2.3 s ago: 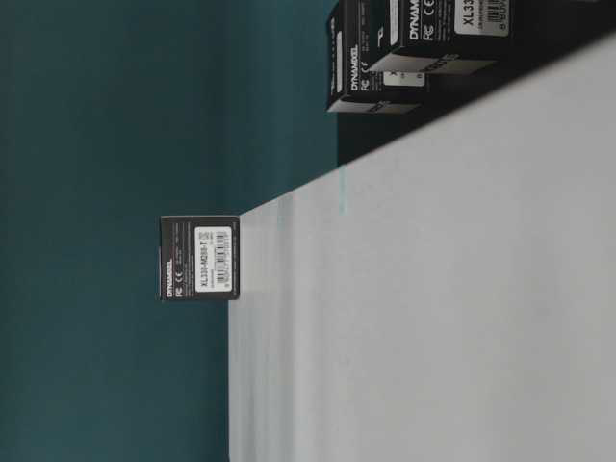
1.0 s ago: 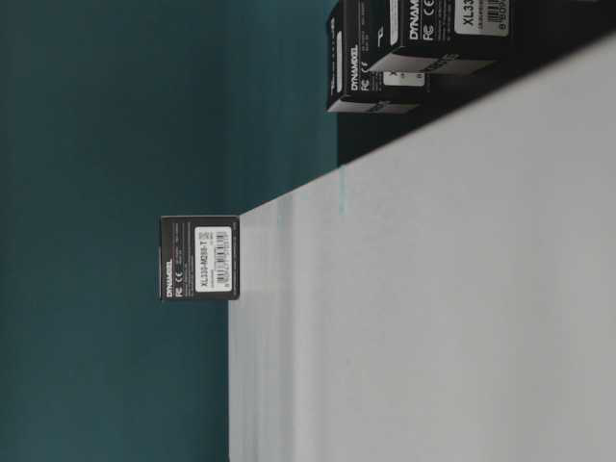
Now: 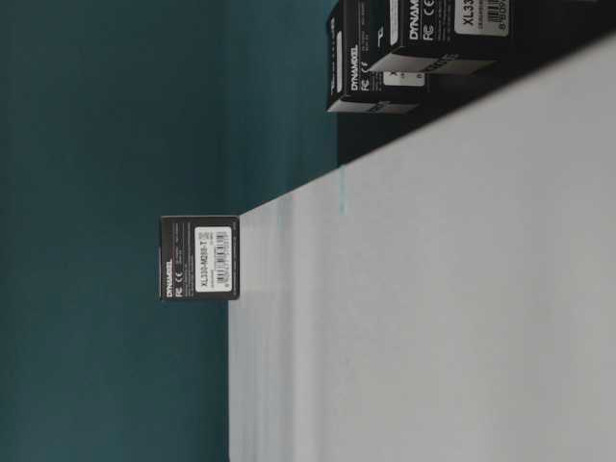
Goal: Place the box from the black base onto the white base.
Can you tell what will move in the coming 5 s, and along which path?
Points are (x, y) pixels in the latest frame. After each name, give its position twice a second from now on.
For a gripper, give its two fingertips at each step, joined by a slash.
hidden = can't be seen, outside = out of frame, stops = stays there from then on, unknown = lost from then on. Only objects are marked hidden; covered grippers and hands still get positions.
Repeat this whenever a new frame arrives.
black Dynamixel box: (378, 55) (378, 55) (378, 59) (376, 65) (375, 67) (375, 67) (374, 58) (270, 60) (213, 112) (185, 170) (160, 188)
black robot gripper: outside outside (409, 16)/(366, 30) (412, 39)/(365, 56) (406, 55)/(363, 71) (403, 62)/(363, 75) (394, 55)/(366, 65) (292, 53)/(270, 61) (234, 109)/(216, 111) (205, 170)/(191, 167) (181, 189)/(169, 185)

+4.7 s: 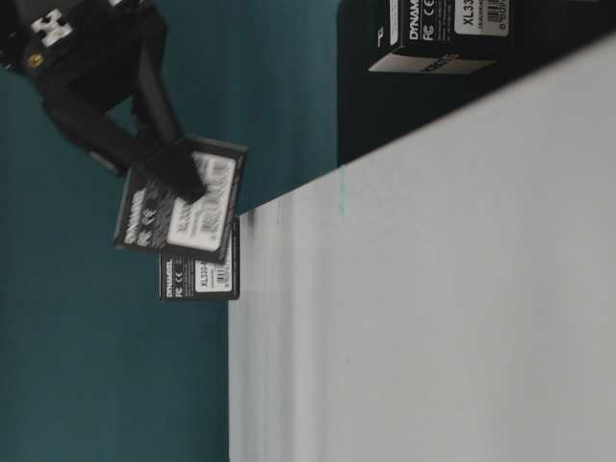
black Dynamixel box: (181, 195) (145, 183) (148, 230) (175, 251) (201, 272) stops
black robot gripper: (202, 197)/(189, 192) (166, 184)/(155, 180) (165, 230)/(154, 222) (193, 251)/(181, 242) (221, 272)/(207, 262) (201, 256)/(178, 244) (106, 174)/(102, 170) (98, 47)/(95, 46) outside outside outside

